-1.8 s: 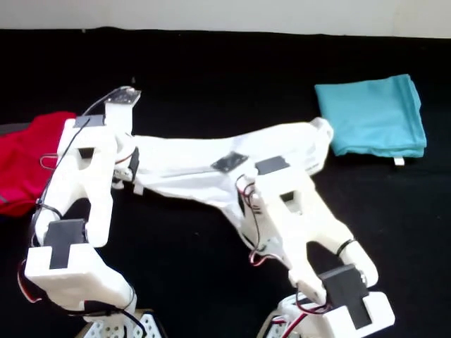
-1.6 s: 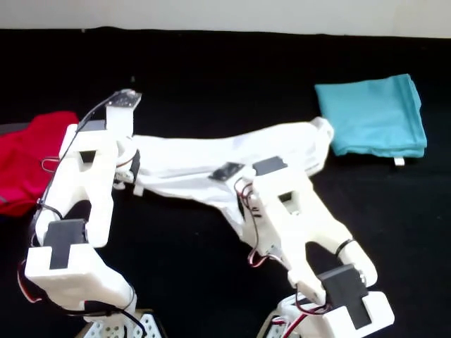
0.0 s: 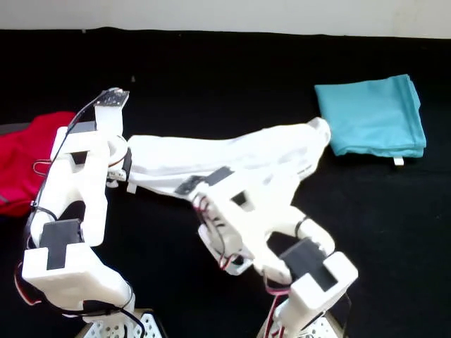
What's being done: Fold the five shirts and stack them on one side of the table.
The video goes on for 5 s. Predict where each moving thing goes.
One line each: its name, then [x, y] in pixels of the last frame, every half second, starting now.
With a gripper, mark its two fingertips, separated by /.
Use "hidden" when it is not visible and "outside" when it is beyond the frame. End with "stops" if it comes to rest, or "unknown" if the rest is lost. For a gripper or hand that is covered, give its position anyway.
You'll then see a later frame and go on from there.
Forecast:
white printed T-shirt: [231, 179] [232, 178] [234, 180] [233, 179] [232, 179] [231, 180] [232, 173] [226, 152] [216, 132] [222, 130] [222, 137]
left gripper: [125, 176]/[123, 180] [125, 176]/[123, 180] [125, 176]/[123, 180] [125, 176]/[123, 180] [125, 176]/[123, 180] [127, 178]/[125, 181] [129, 175]/[127, 179] [112, 142]/[109, 146] [85, 120]/[82, 124] [68, 104]/[64, 108] [59, 108]/[55, 112]
right gripper: [243, 257]/[252, 250] [284, 222]/[291, 218] [306, 209]/[313, 207] [277, 231]/[288, 225] [266, 230]/[293, 214] [277, 228]/[312, 210] [293, 194]/[328, 181] [326, 144]/[354, 139] [344, 90]/[360, 85] [366, 61]/[379, 54] [373, 59]/[386, 51]

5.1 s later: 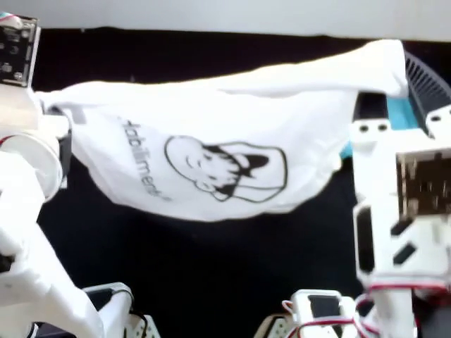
white printed T-shirt: [222, 139] [234, 188] [222, 190] [215, 173] [215, 187] [215, 194] [215, 199] stops
left gripper: [56, 109]/[52, 113] [54, 143]/[48, 147] [73, 136]/[68, 140] [100, 119]/[97, 123] [112, 146]/[109, 149] [105, 178]/[101, 181] [109, 221]/[105, 224] [111, 227]/[108, 230] [113, 227]/[110, 230] [119, 233]/[107, 229] [119, 214]/[105, 207]
right gripper: [374, 58]/[388, 51] [395, 134]/[409, 128] [365, 107]/[377, 102] [320, 86]/[330, 83] [305, 123]/[312, 120] [300, 170]/[307, 167] [300, 216]/[308, 213] [303, 226]/[310, 223] [308, 234]/[315, 231] [309, 231]/[322, 227] [307, 212]/[328, 207]

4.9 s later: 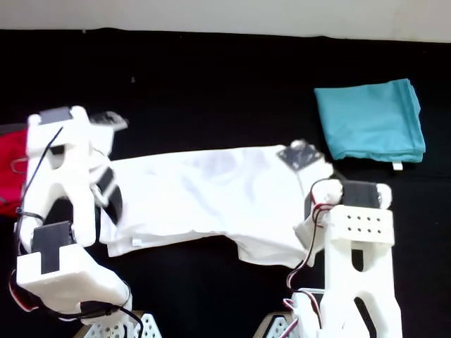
white printed T-shirt: [215, 199] [215, 199] [214, 192] [212, 185] [211, 182] stops
left gripper: [118, 225]/[103, 215] [123, 184]/[112, 183] [123, 180]/[114, 179] [117, 176]/[108, 175] [112, 186]/[103, 183] [108, 201]/[98, 197] [105, 203]/[97, 200] [117, 187]/[110, 185] [124, 177]/[118, 175] stops
right gripper: [311, 222]/[332, 216] [295, 187]/[317, 181] [290, 173]/[310, 167] [281, 150]/[302, 144] [278, 139]/[299, 133] [280, 180]/[302, 173] [265, 216]/[284, 206] [234, 218]/[253, 207] [215, 215]/[229, 204] [217, 203]/[226, 196] [222, 199]/[231, 193]

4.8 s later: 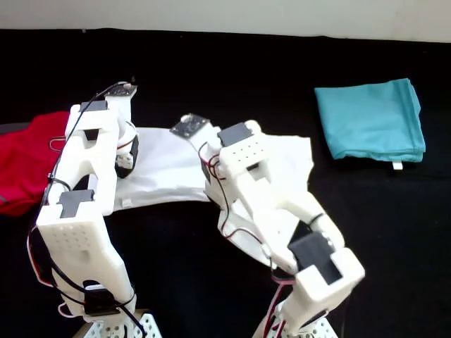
white printed T-shirt: [211, 181] [211, 182] [210, 184] [211, 180] [211, 175] [211, 173] [211, 172] [211, 172] [211, 172] [211, 172] [191, 174]
left gripper: [124, 177]/[118, 175] [124, 177]/[118, 175] [124, 177]/[118, 175] [124, 177]/[119, 175] [125, 177]/[119, 175] [125, 177]/[119, 175] [125, 177]/[119, 175] [116, 173]/[101, 173] [106, 169]/[77, 172] [111, 175]/[82, 179] [89, 176]/[80, 178]
right gripper: [223, 194]/[230, 190] [221, 207]/[234, 197] [219, 219]/[237, 204] [250, 196]/[269, 184] [288, 165]/[307, 159] [297, 147]/[310, 145] [302, 133]/[317, 132] [315, 115]/[338, 114] [323, 108]/[351, 109] [319, 156]/[348, 154] [313, 208]/[340, 206]

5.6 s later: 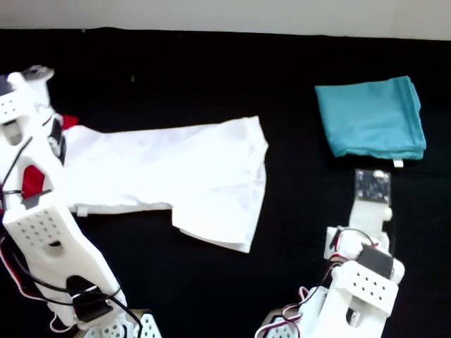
white printed T-shirt: [165, 175] [199, 176] [209, 180] [214, 181] stops
left gripper: [63, 165]/[58, 166] [161, 132]/[157, 133] [223, 153]/[219, 153] [245, 166]/[241, 165] [241, 172]/[236, 171] [236, 179]/[232, 177] [238, 190]/[232, 186] [240, 201]/[232, 195] [234, 194]/[224, 188] [226, 183]/[213, 176] [225, 175]/[209, 168]
right gripper: [342, 232]/[371, 238] [346, 243]/[371, 250] [347, 243]/[372, 250] [348, 243]/[373, 250] [349, 244]/[373, 251] [350, 244]/[374, 251] [350, 245]/[375, 252] [351, 245]/[375, 252] [350, 244]/[375, 251] stops

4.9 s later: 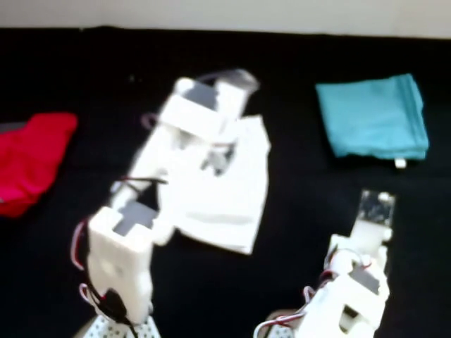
white printed T-shirt: [214, 181] [214, 181] [214, 181] [213, 181] [213, 181] [208, 179] [188, 171] [161, 176] [154, 178] stops
left gripper: [220, 174]/[204, 167] [247, 180]/[229, 171] [258, 174]/[240, 168] [258, 173]/[241, 167] [253, 173]/[242, 168] [226, 154]/[221, 152] [125, 104]/[121, 106] [54, 165]/[50, 166] [49, 184]/[45, 186] [70, 171]/[50, 177] [86, 161]/[54, 170]
right gripper: [347, 243]/[372, 250] [346, 242]/[371, 249] [346, 242]/[371, 249] [346, 242]/[371, 249] [346, 242]/[371, 249] [346, 242]/[371, 249] [344, 239]/[370, 246] [336, 227]/[364, 231] [263, 208]/[290, 192] [232, 222]/[256, 204] [206, 233]/[228, 215]

